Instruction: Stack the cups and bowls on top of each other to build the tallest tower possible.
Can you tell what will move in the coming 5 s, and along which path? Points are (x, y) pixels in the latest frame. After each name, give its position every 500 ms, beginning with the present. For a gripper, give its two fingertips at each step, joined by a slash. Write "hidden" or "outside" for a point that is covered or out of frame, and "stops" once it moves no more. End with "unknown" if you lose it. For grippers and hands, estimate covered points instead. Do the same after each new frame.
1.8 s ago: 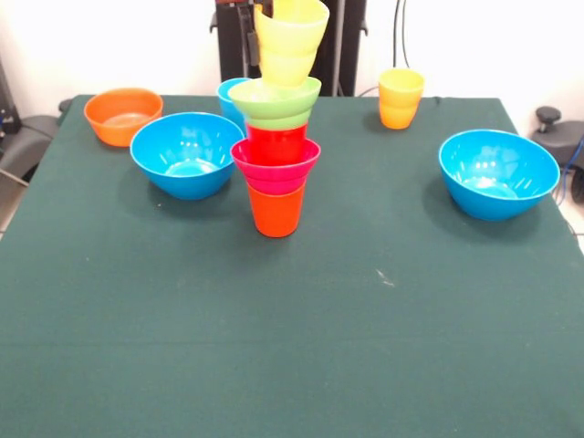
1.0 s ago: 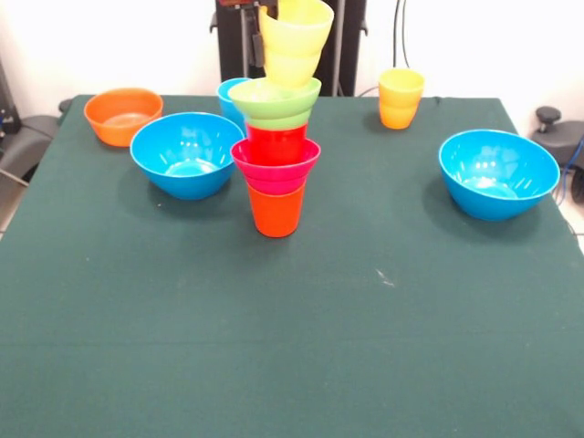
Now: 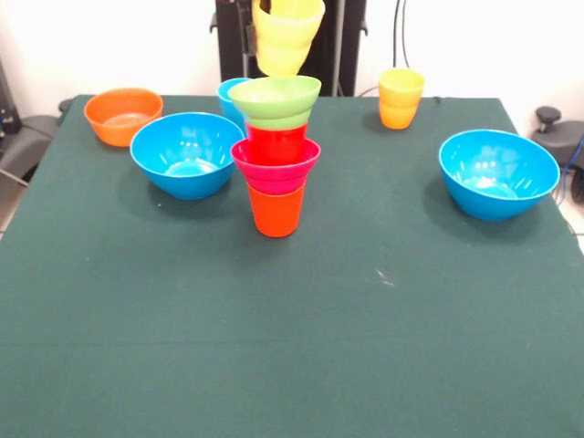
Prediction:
yellow cup: (287, 33) (278, 35) (285, 44) (294, 53) (296, 55) (282, 45) (273, 35) (295, 41) (322, 55) (322, 64) (317, 70)
green bowl: (275, 101) (275, 101) (275, 101) (279, 97) (281, 93) (279, 94) (277, 94) (279, 93) (281, 88) (275, 83) (300, 92)
red cup: (276, 144) (276, 144) (277, 144) (278, 139) (279, 134) (277, 136) (276, 138) (277, 138) (279, 137) (276, 129) (292, 117)
pink bowl: (276, 165) (276, 165) (276, 165) (276, 163) (276, 160) (275, 162) (275, 163) (275, 163) (275, 163) (274, 156) (275, 139)
orange cup: (276, 202) (276, 202) (276, 202) (276, 201) (276, 199) (276, 200) (276, 201) (276, 201) (276, 201) (275, 196) (272, 186)
gripper: (262, 52)/(262, 52) (253, 53)/(253, 53) (261, 63)/(261, 63) (274, 76)/(274, 76) (274, 77)/(274, 77) (260, 68)/(260, 68) (247, 53)/(247, 53) (270, 60)/(270, 60) (305, 76)/(305, 76) (294, 88)/(294, 88) (295, 92)/(295, 92)

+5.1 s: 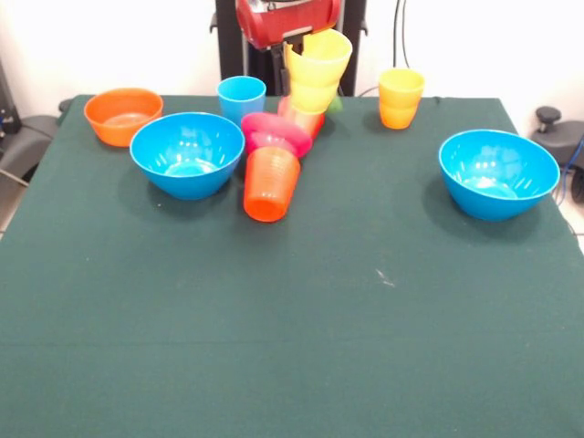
yellow cup: (318, 70) (317, 70) (317, 70) (317, 70) (317, 70) (319, 81) (323, 107) (325, 136) (318, 154) (308, 172) (325, 188)
green bowl: (313, 99) (320, 95) (322, 93) (322, 92) stops
red cup: (300, 118) (294, 116) (296, 119) (304, 123) (311, 126) (313, 126) (314, 127) hidden hidden (315, 125) (315, 125)
orange cup: (271, 183) (260, 183) stops
gripper: (295, 92)/(295, 92) (294, 92)/(294, 92) (294, 92)/(294, 92) (294, 92)/(294, 92) (294, 92)/(294, 92) (295, 94)/(295, 94) (302, 130)/(302, 130) (306, 156)/(306, 156) (301, 174)/(301, 174) (287, 192)/(287, 192) (308, 207)/(308, 207)

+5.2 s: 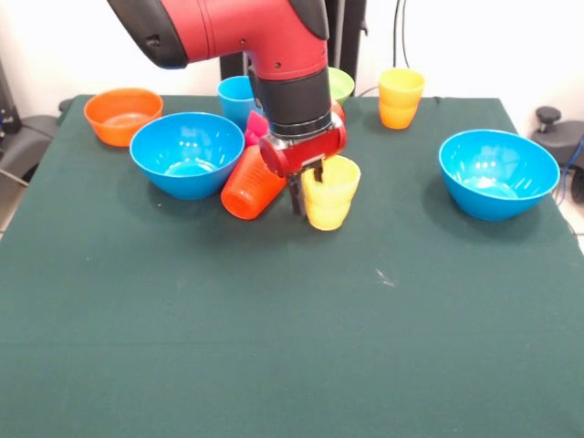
gripper: (326, 205)/(306, 214) (328, 205)/(303, 217) (328, 205)/(302, 217) (326, 205)/(300, 217) (318, 201)/(290, 211) (304, 179)/(274, 188) (303, 152)/(272, 162) (343, 123)/(313, 134) (382, 111)/(353, 122) (449, 129)/(424, 142) (463, 145)/(440, 157)

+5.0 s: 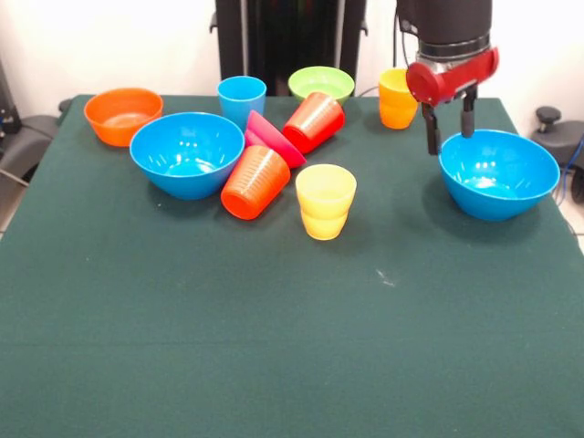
gripper: (469, 137)/(445, 150) (447, 165)/(424, 175) (431, 182)/(408, 192) (416, 187)/(393, 196) (411, 183)/(386, 191) (423, 174)/(396, 180) (426, 177)/(399, 184) (422, 182)/(395, 189) (439, 155)/(410, 163) (454, 135)/(426, 143) (471, 137)/(446, 146)

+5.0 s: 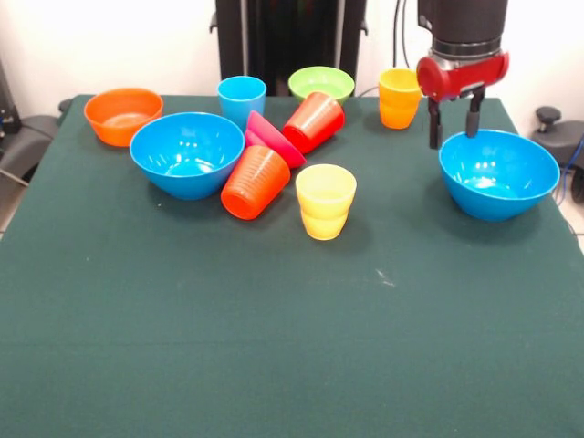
large blue bowl: (498, 174) (498, 174) (498, 174) (498, 174) (498, 175) (486, 172) (484, 170) (485, 175) (486, 176) (473, 172) (417, 161)
gripper: (471, 137)/(446, 146) (478, 151)/(455, 160) (458, 155)/(433, 162) (448, 159)/(423, 166) (449, 175)/(426, 183) (446, 180)/(423, 188) (443, 180)/(420, 188) (437, 181)/(427, 185) (438, 183)/(431, 185) (431, 170)/(431, 170) (362, 159)/(362, 159)

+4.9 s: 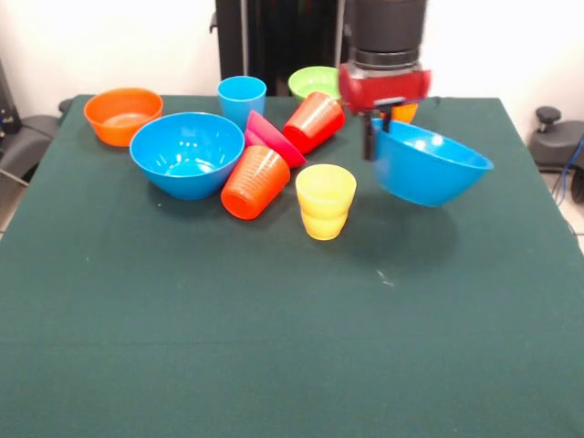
yellow cup: (325, 201) (300, 198) (267, 233) (274, 242) (273, 241) (272, 240) (270, 238) (269, 237) (265, 238) (258, 236) (253, 233)
large blue bowl: (429, 162) (370, 158) (380, 145) (404, 142) (397, 148) (391, 158) (386, 171) (371, 181) (354, 191) (348, 196) (349, 197)
gripper: (402, 160)/(402, 160) (331, 159)/(331, 159) (326, 148)/(326, 148) (356, 144)/(356, 144) (355, 147)/(355, 147) (348, 160)/(348, 160) (346, 172)/(346, 172) (334, 184)/(334, 184) (313, 193)/(313, 193) (322, 192)/(294, 201) (323, 192)/(294, 201)

